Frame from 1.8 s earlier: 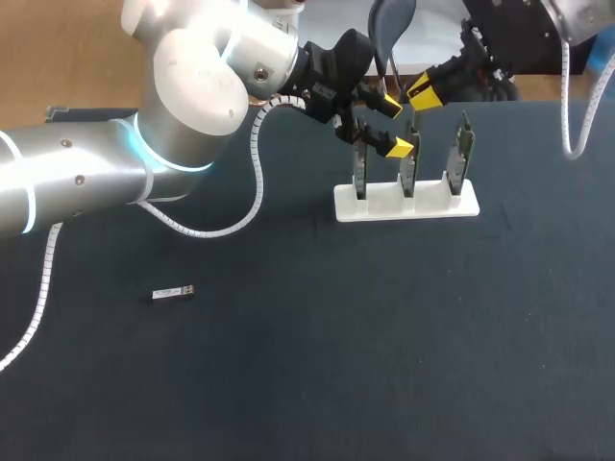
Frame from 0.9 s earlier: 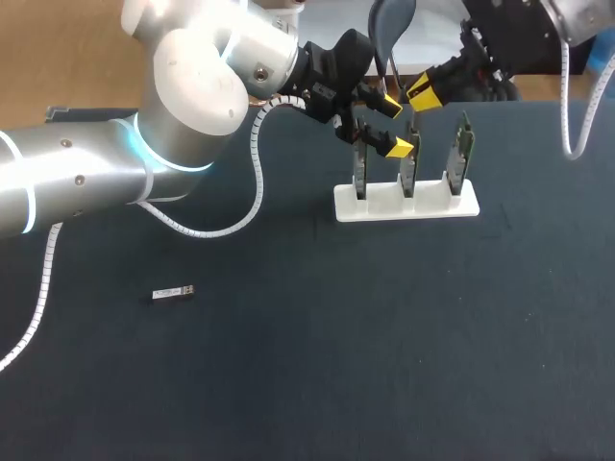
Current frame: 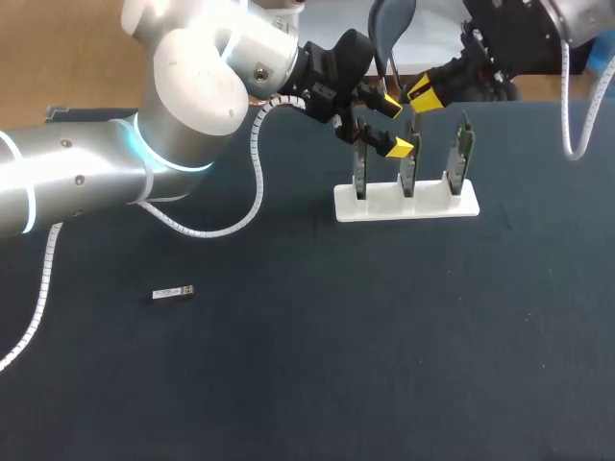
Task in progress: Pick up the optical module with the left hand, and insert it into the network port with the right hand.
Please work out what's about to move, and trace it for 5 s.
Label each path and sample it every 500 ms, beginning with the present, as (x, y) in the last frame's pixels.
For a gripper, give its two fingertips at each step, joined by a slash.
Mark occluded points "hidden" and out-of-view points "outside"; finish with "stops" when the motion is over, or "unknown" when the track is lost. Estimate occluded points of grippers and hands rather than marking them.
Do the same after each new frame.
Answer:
silver optical module: (417, 112) (416, 110) (417, 110) (416, 110) (415, 109) (416, 111) (416, 112) (416, 111) (415, 109) (415, 115) (414, 126)
robot's right gripper: (414, 105)/(412, 100) (412, 104)/(411, 99) (414, 103)/(412, 98) (413, 104)/(411, 99) (413, 101)/(411, 96) (414, 104)/(412, 99) (413, 106)/(411, 102) (415, 107)/(410, 93) (423, 101)/(414, 76) (416, 93)/(415, 91) (414, 103)/(414, 102)

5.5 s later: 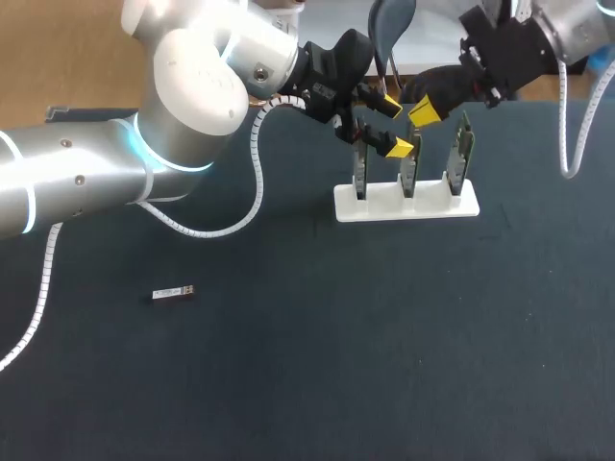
robot's left gripper: (398, 113)/(408, 149) (398, 113)/(408, 149) (398, 113)/(408, 149) (398, 113)/(408, 149) (398, 113)/(408, 149) (398, 113)/(408, 149) (398, 113)/(408, 149) (398, 113)/(408, 149) (398, 113)/(408, 149) (393, 88)/(401, 129) (339, 78)/(350, 130)
robot's right gripper: (413, 120)/(413, 120) (414, 122)/(414, 122) (413, 124)/(413, 124) (412, 101)/(412, 101) (478, 87)/(478, 87) (497, 100)/(497, 100) (494, 107)/(494, 107) (492, 109)/(490, 106) (499, 122)/(483, 94) stops

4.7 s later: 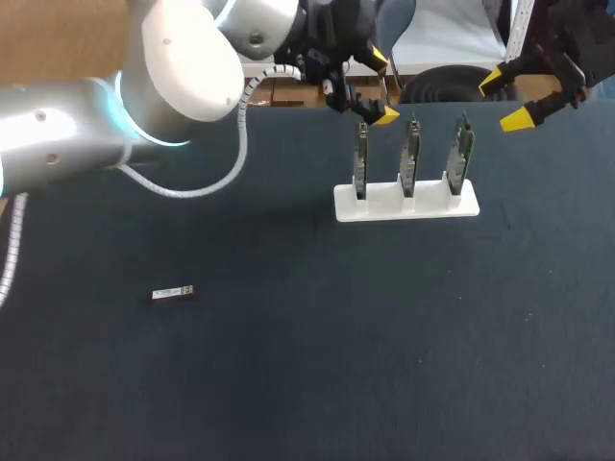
silver optical module: (173, 292) (173, 292) (173, 292) (173, 292) (173, 292) (173, 292) (173, 292) (173, 292) (173, 293) (177, 290) (213, 219)
robot's left gripper: (382, 68)/(392, 115) (296, 103)/(309, 158) (203, 192)/(226, 248) (166, 261)/(193, 310) (156, 277)/(172, 326) (162, 266)/(167, 314) (166, 271)/(167, 317) (162, 277)/(162, 323) (162, 289)/(163, 315) (163, 297)/(163, 303) (192, 225)/(193, 231)

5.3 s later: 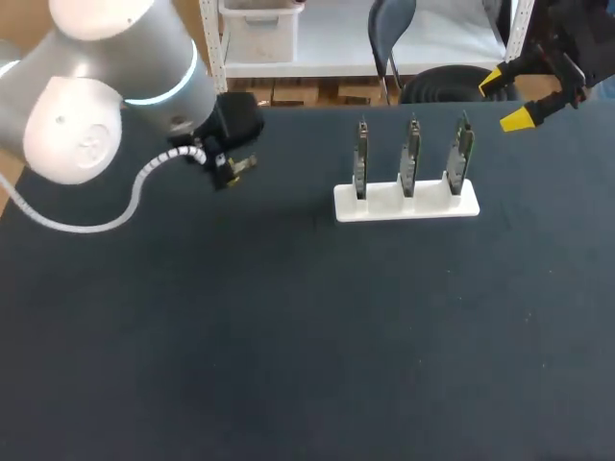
silver optical module: (239, 167) (318, 97) (378, 74) (426, 61) (460, 74) (461, 85) (470, 88) (475, 87) stops
robot's left gripper: (226, 174)/(228, 181) (305, 102)/(307, 109) (368, 77)/(371, 84) (418, 69)/(420, 76) (455, 82)/(457, 89) (458, 94)/(460, 100) (468, 96)/(470, 102) (477, 98)/(478, 103) stops

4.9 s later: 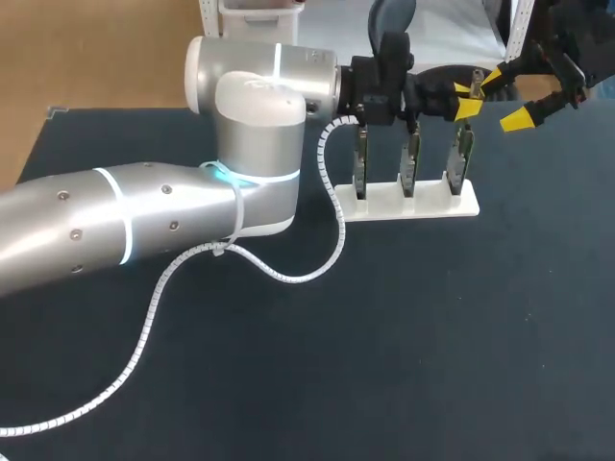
robot's right gripper: (501, 124)/(481, 92) (501, 124)/(481, 92) (500, 124)/(481, 92) (505, 84)/(490, 50) (492, 90)/(476, 56) (487, 96)/(469, 62) (481, 96)/(464, 61) (482, 97)/(466, 63) (481, 97)/(468, 63) (479, 89)/(472, 70) (477, 84)/(475, 79)

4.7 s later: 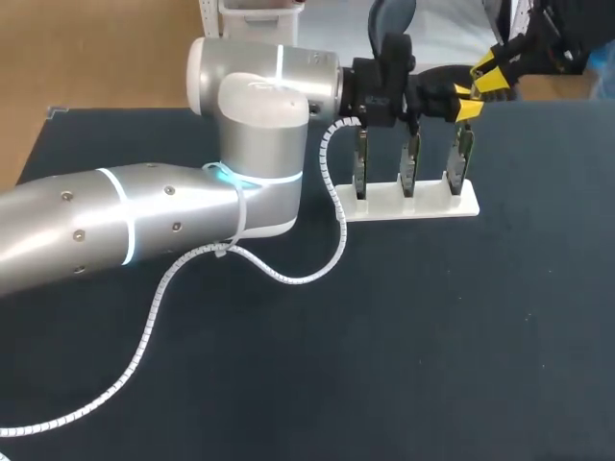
silver optical module: (476, 89) (474, 91) (474, 91) (474, 91) (474, 91) (474, 92) (475, 92) (475, 93) (475, 93) (474, 95) (475, 104)
robot's left gripper: (477, 101)/(478, 107) (475, 96)/(481, 113) (465, 90)/(477, 124) (454, 99)/(468, 136) (454, 105)/(467, 142) (450, 106)/(463, 143) (448, 106)/(462, 142) (449, 109)/(463, 145) stops
robot's right gripper: (477, 85)/(474, 76) (477, 85)/(475, 79) (475, 85)/(473, 79) (475, 85)/(473, 80) (476, 85)/(474, 80) (475, 86)/(473, 80) (477, 85)/(475, 80) (477, 85)/(474, 80) (476, 86)/(474, 81) (476, 88)/(474, 83) (476, 97)/(473, 91)

